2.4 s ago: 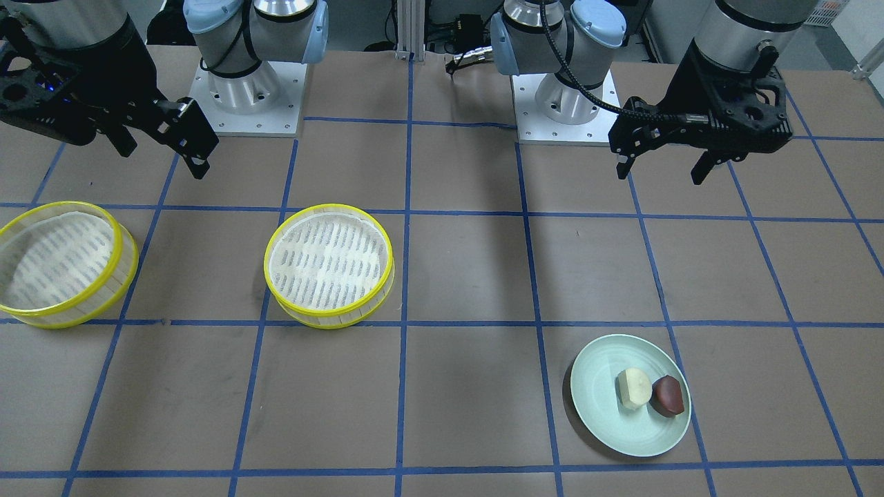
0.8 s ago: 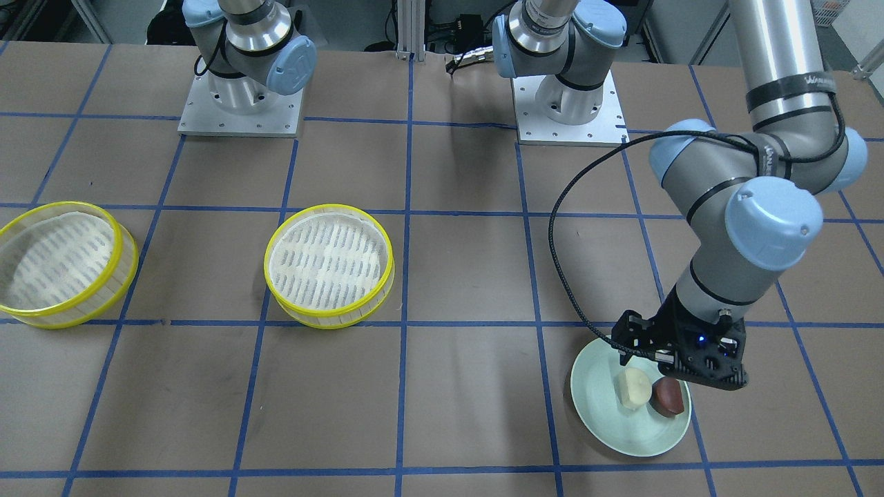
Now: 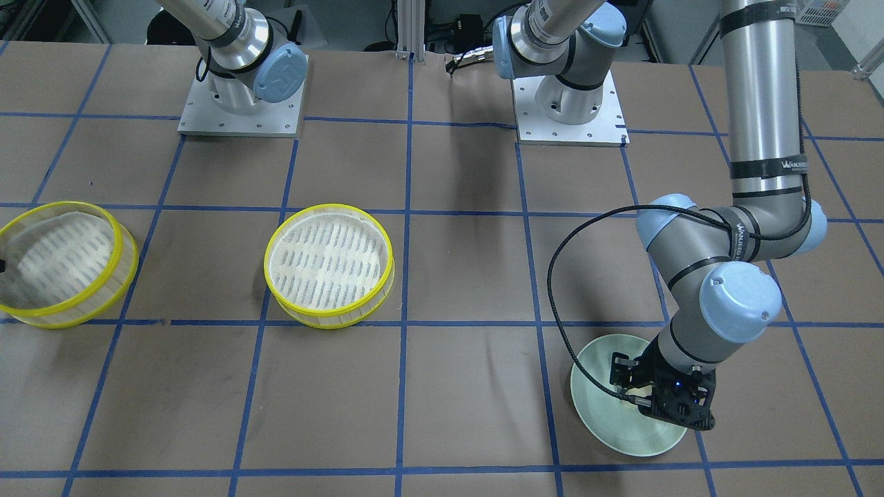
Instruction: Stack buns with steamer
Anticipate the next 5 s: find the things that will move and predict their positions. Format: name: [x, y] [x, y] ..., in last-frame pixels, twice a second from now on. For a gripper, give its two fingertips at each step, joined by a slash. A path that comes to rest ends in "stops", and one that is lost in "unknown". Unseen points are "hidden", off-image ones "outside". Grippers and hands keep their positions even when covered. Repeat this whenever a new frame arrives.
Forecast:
yellow-rimmed steamer tier: [64, 264] [61, 253] [55, 212] [78, 193] [110, 180] [120, 178] [154, 193] [197, 213] [247, 233] [306, 252] [314, 250]
robot's left gripper: [658, 402]/[618, 391] [638, 399]/[629, 396] [623, 372]/[617, 371] [489, 295]/[485, 294] [380, 242]/[377, 241] [366, 236]/[363, 236] [373, 240]/[355, 238] [405, 257]/[358, 252] [542, 300]/[484, 296] [666, 341]/[605, 334] [695, 389]/[638, 383]
robot's right gripper: [5, 265]/outside outside outside outside [33, 160]/[26, 160] [42, 159]/[35, 159] [49, 161]/[42, 161] [74, 174]/[67, 174] [179, 225]/[173, 225] [236, 253]/[230, 254] [248, 259]/[243, 260]

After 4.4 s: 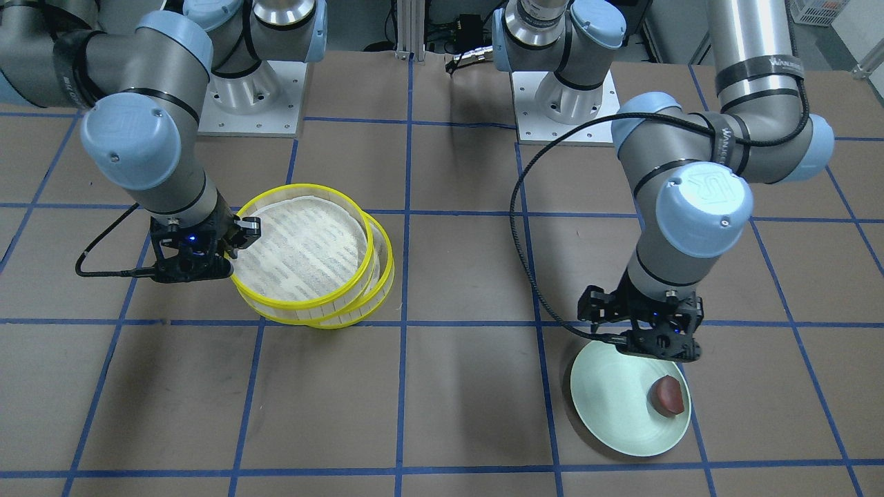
yellow-rimmed steamer tier: [305, 253] [313, 250] [321, 248] [328, 246] [329, 245] [327, 245] stops
brown bun: [667, 395] [667, 395] [667, 395] [667, 395] [640, 359] [578, 318] [509, 277] [441, 235] [375, 229] [352, 230] [350, 230]
robot's left gripper: [654, 336]/[593, 329] [696, 384]/[637, 379] [682, 399]/[638, 394] [666, 394]/[657, 393] [643, 357]/[635, 356] [573, 301]/[568, 301] [516, 259]/[511, 259] [449, 229]/[444, 228] [368, 218]/[363, 217] [342, 231]/[337, 230] [369, 234]/[323, 227]
robot's right gripper: [233, 250]/[228, 251] [247, 260]/[241, 260] [257, 252]/[252, 253] [262, 250]/[256, 250] [263, 249]/[258, 250] [261, 251]/[256, 252] [260, 252]/[254, 253] [256, 233]/[212, 239] [237, 159]/[158, 159] [228, 146]/[149, 141] [231, 149]/[154, 143]

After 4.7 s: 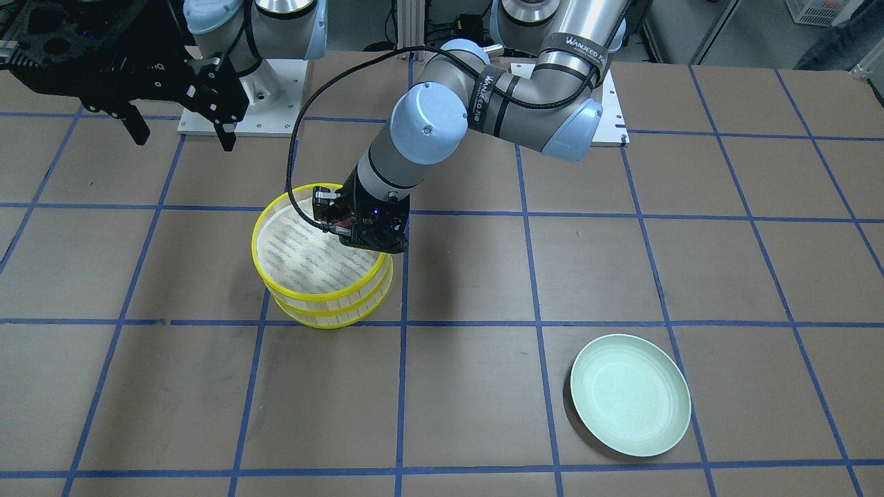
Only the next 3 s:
robot's left gripper: [351, 233]/[328, 229] [392, 238]/[338, 232] [499, 229]/[434, 227] [617, 199]/[546, 197] [689, 192]/[619, 191] [693, 186]/[624, 185] [694, 184]/[624, 182]

